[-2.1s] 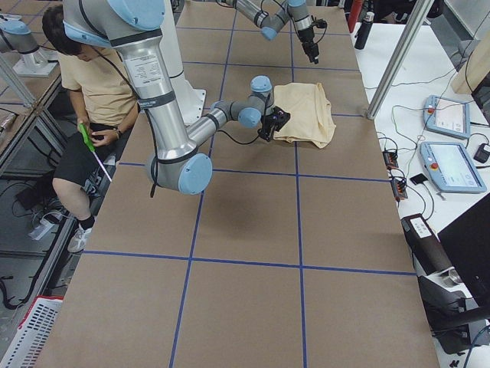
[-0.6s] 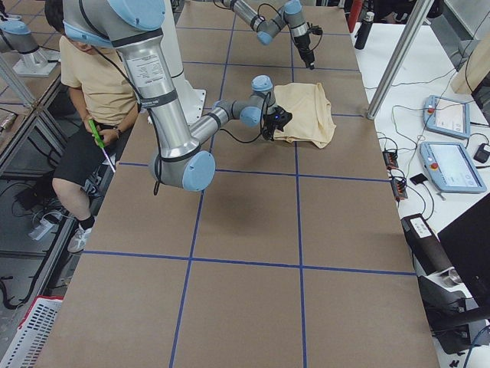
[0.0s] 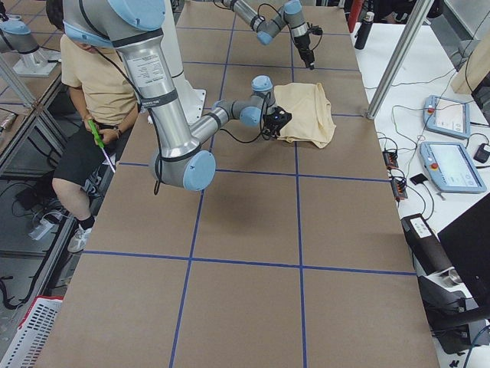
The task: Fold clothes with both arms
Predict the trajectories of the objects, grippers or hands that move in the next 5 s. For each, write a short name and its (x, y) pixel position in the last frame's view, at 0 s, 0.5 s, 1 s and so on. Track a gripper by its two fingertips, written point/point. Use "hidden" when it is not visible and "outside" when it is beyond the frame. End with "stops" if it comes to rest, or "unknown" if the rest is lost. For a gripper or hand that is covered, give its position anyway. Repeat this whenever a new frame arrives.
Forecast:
pale yellow shirt: (304, 113) (294, 116) (283, 118) (274, 119) (265, 121) (256, 123) (253, 123) (253, 123) (253, 123) (255, 123) (263, 118)
robot's left gripper: (308, 68)/(312, 70) (308, 68)/(312, 70) (308, 67)/(312, 69) (301, 65)/(305, 66) (284, 70)/(288, 71) (266, 81)/(271, 84) (261, 86)/(265, 88) (259, 89)/(263, 92) (262, 92)/(266, 95) (266, 93)/(267, 94) (278, 89)/(278, 89)
robot's right gripper: (279, 135)/(275, 139) (276, 133)/(276, 133) (251, 121)/(251, 121) (206, 111)/(205, 111) (206, 108)/(198, 114) (235, 101)/(221, 112) (258, 105)/(245, 116) (264, 109)/(251, 121) (264, 111)/(252, 122) stops

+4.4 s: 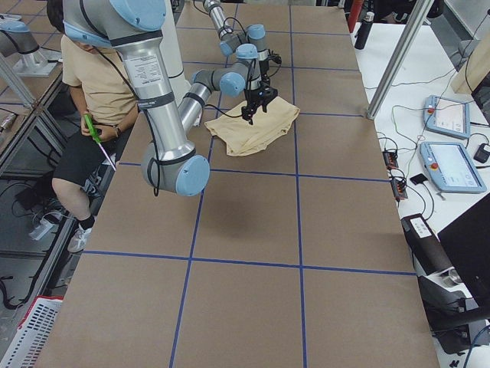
pale yellow shirt: (253, 123) (262, 119) (271, 114) (280, 110) stops
robot's left gripper: (265, 93)/(267, 95) (275, 90)/(275, 90) (299, 87)/(299, 87) (317, 89)/(317, 89) (320, 77)/(324, 79) (313, 66)/(317, 69) (313, 66)/(316, 68) (313, 66)/(316, 68) (313, 66)/(316, 68) (313, 66)/(316, 68) (306, 64)/(309, 66)
robot's right gripper: (265, 113)/(252, 124) (265, 114)/(252, 125) (265, 115)/(252, 126) (265, 115)/(252, 126) (261, 112)/(249, 123) (252, 109)/(240, 119) (247, 111)/(234, 121) (247, 113)/(235, 122) (246, 115)/(237, 121) (242, 117)/(241, 117) (240, 117)/(240, 117)

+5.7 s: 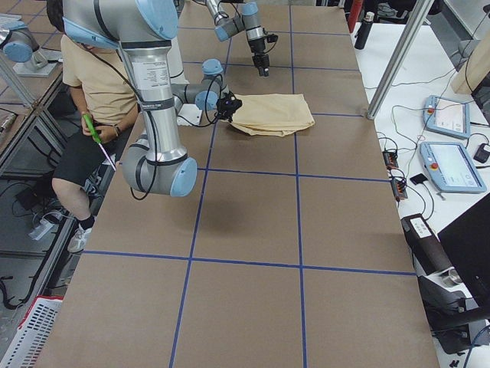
robot's left gripper: (262, 77)/(267, 77) (248, 83)/(254, 83) (239, 88)/(246, 88) (230, 93)/(236, 93) (226, 94)/(231, 95) (227, 95)/(229, 95) (227, 93)/(227, 93) (220, 80)/(220, 80) (229, 74)/(229, 74) (270, 78)/(270, 78) (288, 82)/(288, 82)
robot's right gripper: (231, 121)/(231, 122) (229, 122)/(229, 122) (229, 122)/(229, 123) (229, 122)/(229, 122) (229, 122)/(229, 122) (229, 121)/(229, 122) (229, 120)/(229, 121) (225, 114)/(225, 114) (235, 107)/(235, 107) (272, 111)/(272, 111) (294, 117)/(293, 117)

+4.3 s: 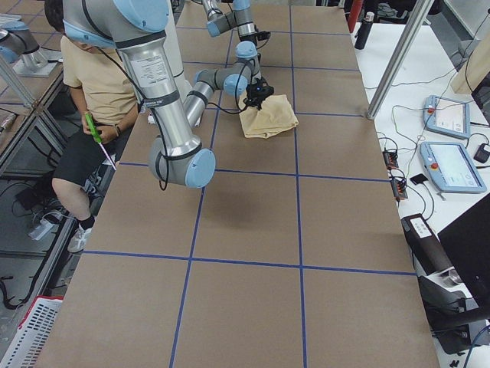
pale yellow shirt: (267, 116) (272, 115) (276, 115) (279, 115) stops
robot's left gripper: (256, 76)/(256, 76) (283, 80)/(283, 80) (292, 86)/(292, 86) (298, 83)/(304, 84) (304, 69)/(307, 71) (308, 38)/(306, 41) (314, 5)/(310, 10) outside/(301, 2) outside outside/(291, 2) outside/(279, 1)
robot's right gripper: (260, 109)/(259, 109) (287, 113)/(287, 114) (301, 122)/(301, 122) (317, 121)/(308, 128) (335, 123)/(324, 136) (345, 161)/(340, 179) (343, 202)/(346, 226) (321, 218)/(326, 243) (299, 221)/(302, 247) (280, 219)/(283, 245) (275, 215)/(279, 240)

